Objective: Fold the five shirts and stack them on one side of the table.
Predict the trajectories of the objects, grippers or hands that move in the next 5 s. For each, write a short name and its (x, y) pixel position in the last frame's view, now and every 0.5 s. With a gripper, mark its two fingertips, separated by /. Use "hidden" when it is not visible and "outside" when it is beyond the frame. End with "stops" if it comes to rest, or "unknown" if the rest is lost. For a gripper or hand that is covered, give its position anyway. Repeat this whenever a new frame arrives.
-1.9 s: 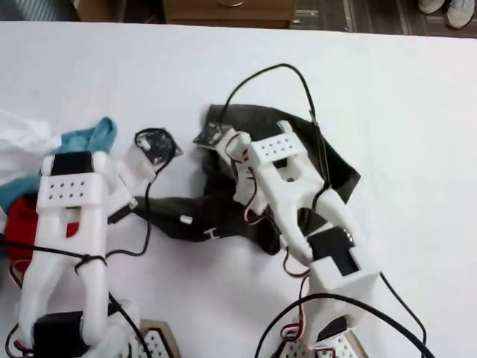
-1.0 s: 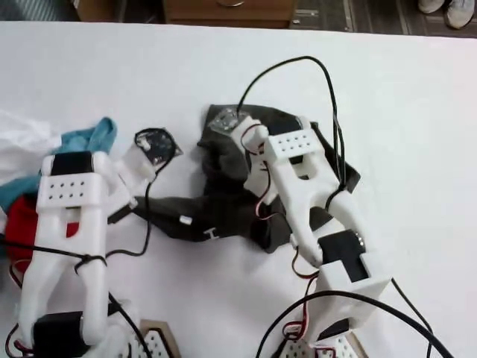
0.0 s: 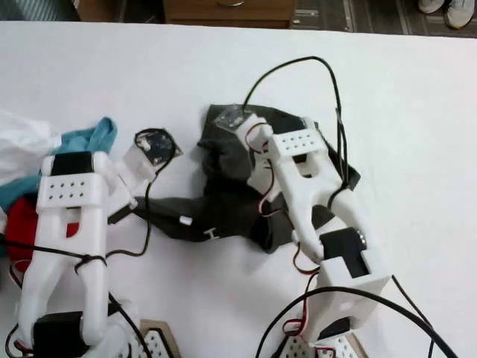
dark printed T-shirt: (261, 181) (261, 181) (261, 181) (261, 181) (261, 181) (261, 181) (261, 181) (261, 180) (253, 165) (251, 142) (256, 147)
left gripper: (132, 209)/(136, 204) (132, 209)/(136, 204) (132, 209)/(136, 204) (132, 209)/(136, 204) (132, 209)/(136, 204) (132, 209)/(136, 204) (132, 209)/(136, 204) (132, 209)/(136, 204) (123, 165)/(128, 160) (109, 124)/(115, 122) (71, 100)/(76, 103)
right gripper: (276, 201)/(282, 198) (303, 172)/(319, 164) (290, 183)/(303, 169) (277, 195)/(287, 173) (266, 210)/(285, 194) (261, 217)/(276, 207) (268, 212)/(275, 207) (291, 194)/(297, 190) (325, 144)/(331, 141) (392, 83)/(399, 82) (445, 62)/(454, 64)

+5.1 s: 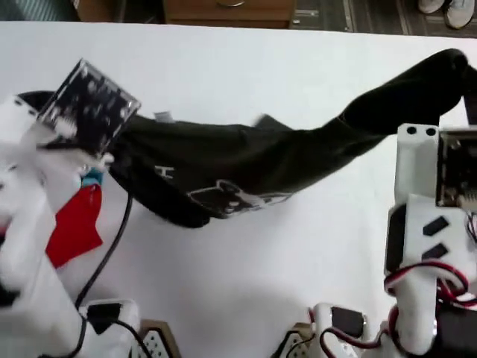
dark printed T-shirt: (257, 149) (255, 170) (274, 187) (292, 204) (289, 207) (288, 221) (287, 222) (274, 189) (272, 167) (272, 182) (271, 202)
left gripper: (62, 95)/(67, 100) (35, 108)/(41, 113) (45, 108)/(50, 113) (54, 108)/(60, 113) (41, 116)/(47, 122) (23, 120)/(28, 125) (16, 118)/(22, 123) (61, 91)/(68, 95) (100, 81)/(107, 84) (128, 112)/(134, 110) (139, 159)/(145, 156)
right gripper: (455, 60)/(464, 62) (467, 66)/(476, 69) (467, 107)/(476, 110) (468, 147)/(476, 152) (469, 182)/(476, 187) (470, 202)/(476, 207) (470, 189)/(476, 194) (459, 62)/(467, 64) (416, 41)/(424, 43) (380, 63)/(388, 65) (357, 117)/(365, 118)

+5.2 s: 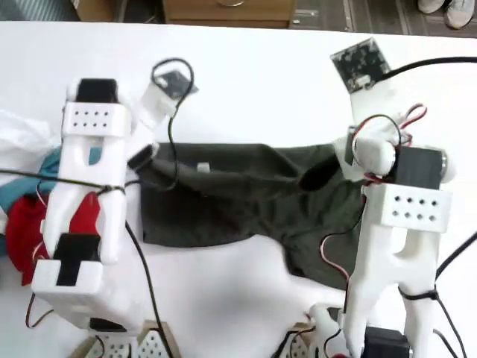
left gripper: (142, 175)/(147, 173) (148, 198)/(154, 194) (154, 221)/(160, 216) (160, 243)/(167, 237) (149, 221)/(171, 209) (151, 227)/(177, 227) (151, 226)/(170, 225) (155, 207)/(169, 204) (163, 187)/(184, 182) (166, 194)/(183, 192) (168, 204)/(177, 202)
right gripper: (350, 139)/(358, 139) (345, 179)/(352, 179) (339, 218)/(347, 218) (334, 257)/(341, 257) (339, 230)/(359, 232) (345, 186)/(367, 185) (349, 175)/(369, 174) (357, 168)/(373, 168) (353, 163)/(363, 163) (346, 165)/(354, 165) (348, 170)/(356, 169)

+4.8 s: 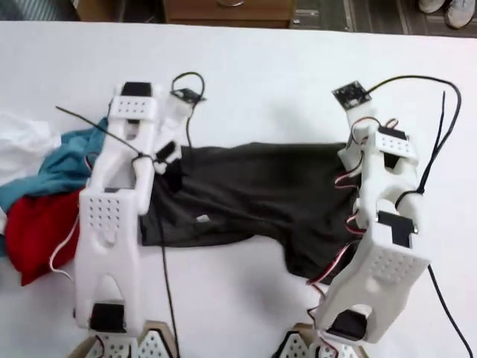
left gripper: (167, 192)/(176, 191) (171, 221)/(179, 218) (174, 249)/(181, 246) (172, 262)/(179, 257) (160, 243)/(181, 239) (153, 243)/(173, 241) stops
right gripper: (345, 169)/(353, 168) (353, 171)/(360, 171) (361, 174)/(368, 173) (369, 217)/(376, 216) (346, 257)/(354, 255) (349, 275)/(359, 276) (351, 280)/(363, 282) (352, 282)/(365, 285) (351, 285)/(365, 287) (348, 286)/(363, 285) (344, 288)/(360, 282)

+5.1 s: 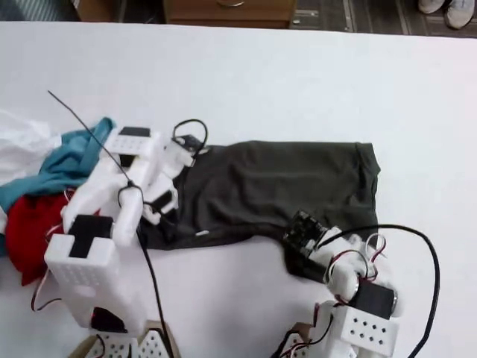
left gripper: (152, 243)/(171, 242) (152, 243)/(171, 242) (152, 243)/(171, 242) (152, 243)/(171, 242) (152, 243)/(171, 242) (152, 243)/(171, 242) (152, 243)/(171, 242) (152, 243)/(171, 242) (153, 240)/(170, 239) (156, 230)/(166, 228) (158, 232)/(166, 230)
right gripper: (344, 289)/(360, 282) (343, 289)/(360, 282) (343, 290)/(359, 282) (347, 277)/(363, 272) (347, 226)/(366, 223) (341, 265)/(352, 248) (328, 278)/(333, 260) (320, 279)/(323, 260) (320, 277)/(323, 258) (320, 278)/(323, 260) (320, 279)/(323, 267)

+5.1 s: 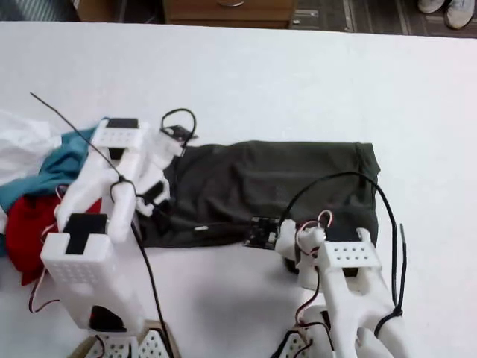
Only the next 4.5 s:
right gripper: (320, 279)/(323, 268) (321, 276)/(324, 270) (322, 256)/(325, 250) (323, 225)/(327, 219) (327, 205)/(330, 197) (330, 223)/(333, 207) (328, 239)/(334, 225) (328, 241)/(335, 229) (330, 222)/(337, 210) (331, 253)/(336, 239)

